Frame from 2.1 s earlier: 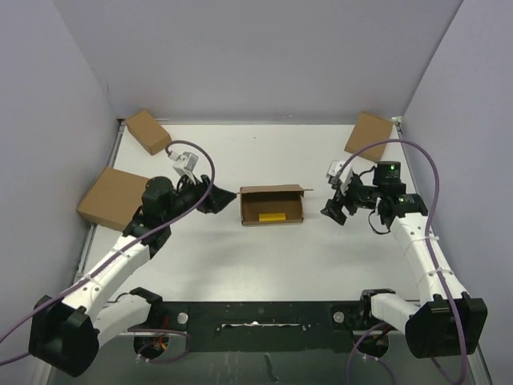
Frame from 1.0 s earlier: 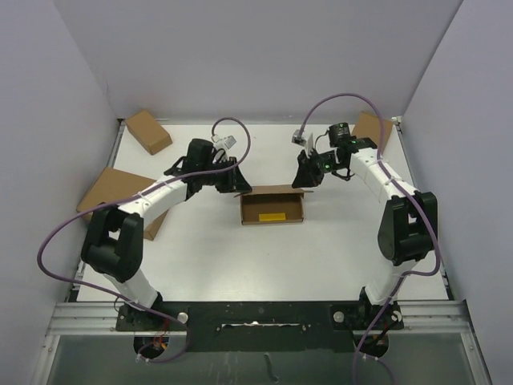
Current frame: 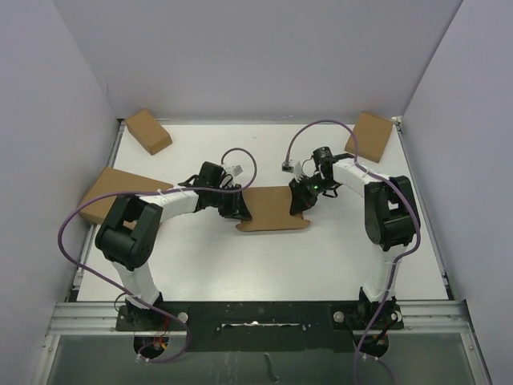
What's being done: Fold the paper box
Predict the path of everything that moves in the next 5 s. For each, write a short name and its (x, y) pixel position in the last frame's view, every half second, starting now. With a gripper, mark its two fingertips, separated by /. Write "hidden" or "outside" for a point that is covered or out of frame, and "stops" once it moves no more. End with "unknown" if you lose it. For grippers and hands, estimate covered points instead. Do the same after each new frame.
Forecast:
robot's left gripper: (248, 218)/(251, 218) (249, 217)/(253, 217) (236, 211)/(248, 213) (226, 217)/(244, 219) (226, 217)/(244, 214) (227, 220)/(244, 214) (233, 217)/(247, 208) (242, 219)/(251, 210) (246, 215)/(250, 210) (247, 214)/(250, 209) (246, 210)/(249, 205)
robot's right gripper: (291, 213)/(291, 213) (290, 213)/(292, 210) (300, 202)/(305, 197) (298, 205)/(304, 204) (298, 206)/(303, 206) (300, 206)/(301, 206) (301, 206)/(303, 206) (301, 206)/(302, 207) (302, 206)/(303, 206) (303, 205)/(307, 206) (304, 193)/(310, 180)

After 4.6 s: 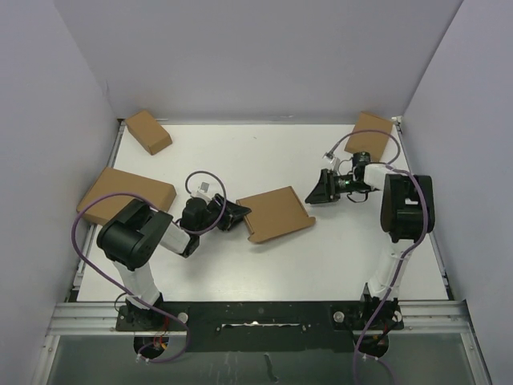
brown cardboard box with lid flap: (275, 215) (273, 211) (272, 207) (269, 206) (269, 205) (271, 202) (267, 185) (289, 178) (284, 191) (282, 200) (283, 206)
robot's left gripper: (246, 214)/(249, 209) (246, 210)/(249, 204) (245, 207)/(248, 201) (245, 209)/(248, 202) (246, 209)/(248, 202) (245, 211)/(249, 196) (235, 201)/(243, 182) (219, 205)/(237, 196) (223, 211)/(240, 207) stops
robot's right gripper: (306, 201)/(310, 202) (298, 208)/(304, 185) (291, 228)/(290, 198) (282, 233)/(278, 208) (278, 216)/(277, 203) (278, 210)/(278, 202) (285, 201)/(287, 191) (296, 185)/(301, 178) (290, 196)/(292, 193) (289, 202)/(291, 203) (291, 205)/(298, 208)

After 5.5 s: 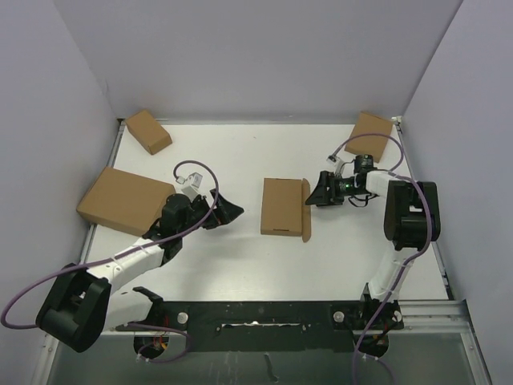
robot's left gripper: (225, 213)/(242, 209) (230, 209)/(247, 205) (244, 200)/(261, 200) (243, 207)/(260, 209) (236, 211)/(253, 213) (239, 212)/(256, 213) (233, 209)/(252, 211) (236, 204)/(256, 208) (239, 209)/(259, 212) (238, 213)/(258, 216) (241, 210)/(260, 212)
robot's right gripper: (306, 203)/(316, 204) (311, 198)/(312, 198) (301, 211)/(302, 210) (296, 211)/(297, 210) (290, 202)/(291, 201) (290, 206)/(291, 206) (298, 216)/(300, 195) (309, 251)/(303, 221) (303, 245)/(296, 224) (298, 242)/(292, 226) (297, 239)/(294, 229)

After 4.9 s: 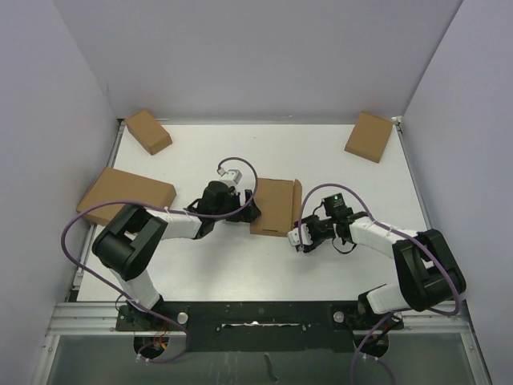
robot's right gripper: (298, 239)/(294, 228) (297, 237)/(295, 232) (295, 233)/(295, 231) (296, 237)/(294, 229) (295, 234)/(294, 231) (294, 231)/(294, 229) (291, 229)/(290, 227) stops

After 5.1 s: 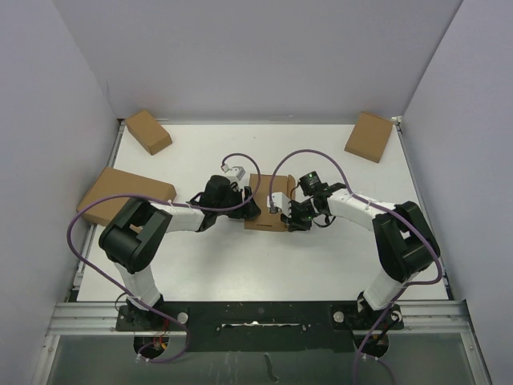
robot's right gripper: (289, 230)/(289, 228) (288, 230)/(288, 228) (287, 230)/(287, 228) (287, 231)/(287, 229) (291, 224)/(291, 219) (308, 211)/(309, 208) (304, 216)/(307, 210) (304, 242)/(301, 224) (298, 243)/(295, 234) (295, 238)/(294, 235) (294, 234)/(293, 233)

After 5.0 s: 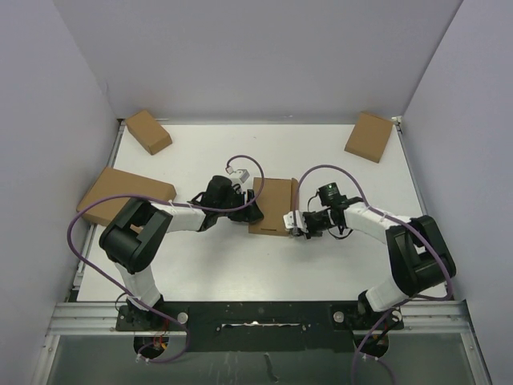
robot's right gripper: (294, 234)/(293, 233) (295, 234)/(294, 232) (295, 232)/(294, 230) (293, 231)/(293, 230) (289, 230)/(289, 228) (289, 231)/(289, 229) (288, 232)/(288, 230) (290, 231)/(290, 228) (291, 230)/(291, 226) (298, 221)/(299, 219) (298, 226)/(299, 225)

